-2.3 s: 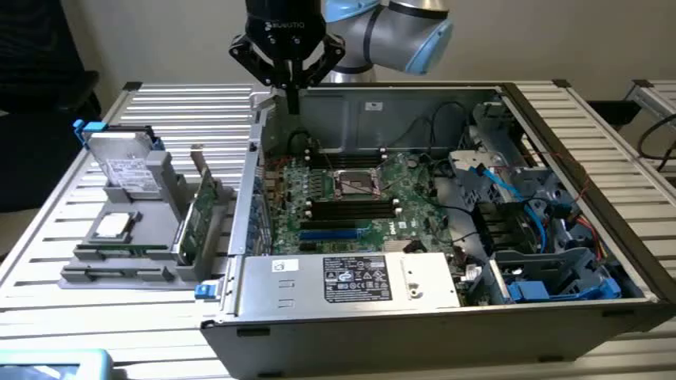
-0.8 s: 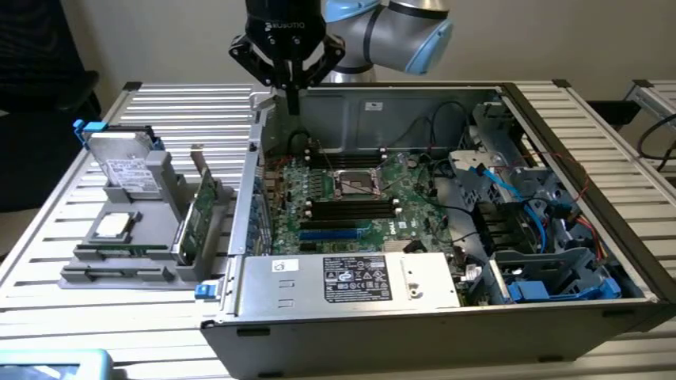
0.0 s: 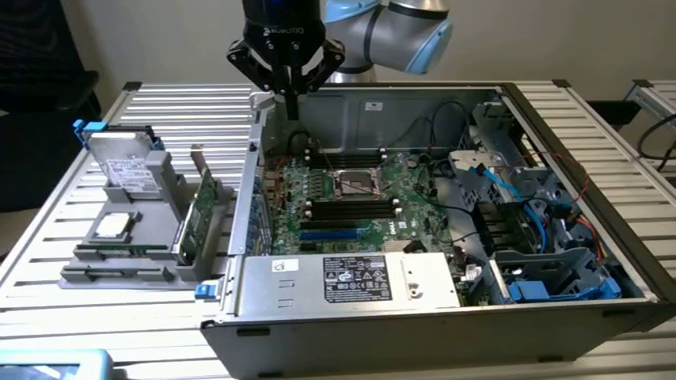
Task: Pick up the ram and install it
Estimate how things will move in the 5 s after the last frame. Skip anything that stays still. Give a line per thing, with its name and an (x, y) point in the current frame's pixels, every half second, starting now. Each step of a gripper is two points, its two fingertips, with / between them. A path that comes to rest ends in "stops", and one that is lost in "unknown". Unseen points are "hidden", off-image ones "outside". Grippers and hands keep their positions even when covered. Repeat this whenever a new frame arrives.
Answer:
gripper: (293, 117)/(293, 117) (285, 119)/(285, 119) (269, 122)/(268, 122) (251, 124)/(251, 124) (233, 127)/(233, 127) (220, 134)/(219, 134) (205, 139)/(205, 139) (191, 144)/(191, 144) (177, 149)/(177, 149) (164, 152)/(163, 152) (150, 154)/(150, 154)

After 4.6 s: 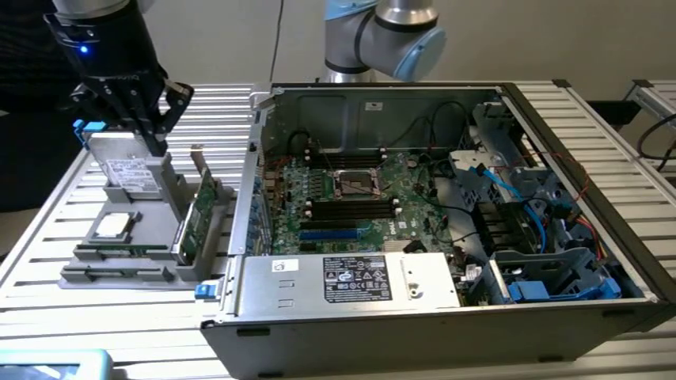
gripper: (161, 152)/(161, 152) (148, 155)/(148, 155) (140, 158)/(139, 158) (129, 162)/(129, 162) (120, 166)/(120, 166) (112, 167)/(111, 167) (99, 168)/(99, 168) (89, 169)/(89, 169) stops

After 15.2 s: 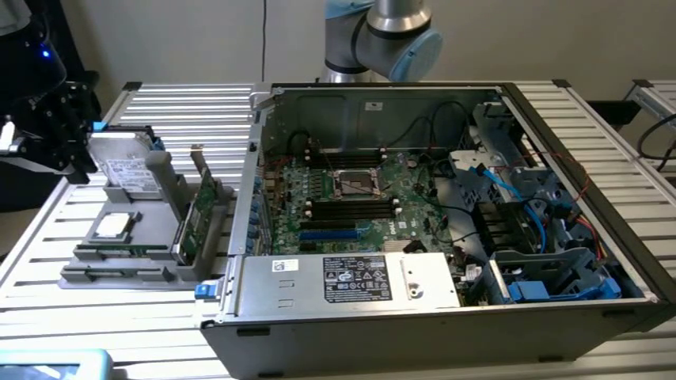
gripper: (87, 174)/(81, 181) (88, 175)/(79, 187) (86, 186)/(78, 198) (87, 195)/(79, 208) (90, 201)/(82, 214) (90, 211)/(83, 225) (92, 219)/(85, 232) (98, 225)/(91, 238) (101, 230)/(94, 243) (104, 235)/(97, 249) (107, 238)/(98, 256)

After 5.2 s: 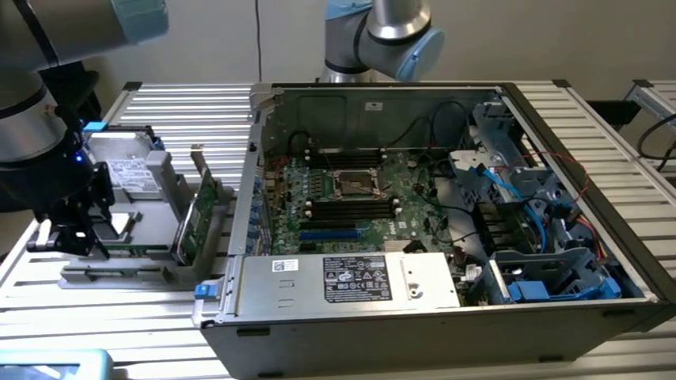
gripper: (108, 240)/(99, 258) (112, 244)/(103, 263) (116, 249)/(108, 267) (119, 252)/(111, 271) (120, 258)/(113, 276) (123, 261)/(115, 280) (125, 263)/(117, 281) (126, 263)/(119, 281) (126, 263)/(119, 281) (124, 269)/(121, 277) (118, 265)/(117, 267)

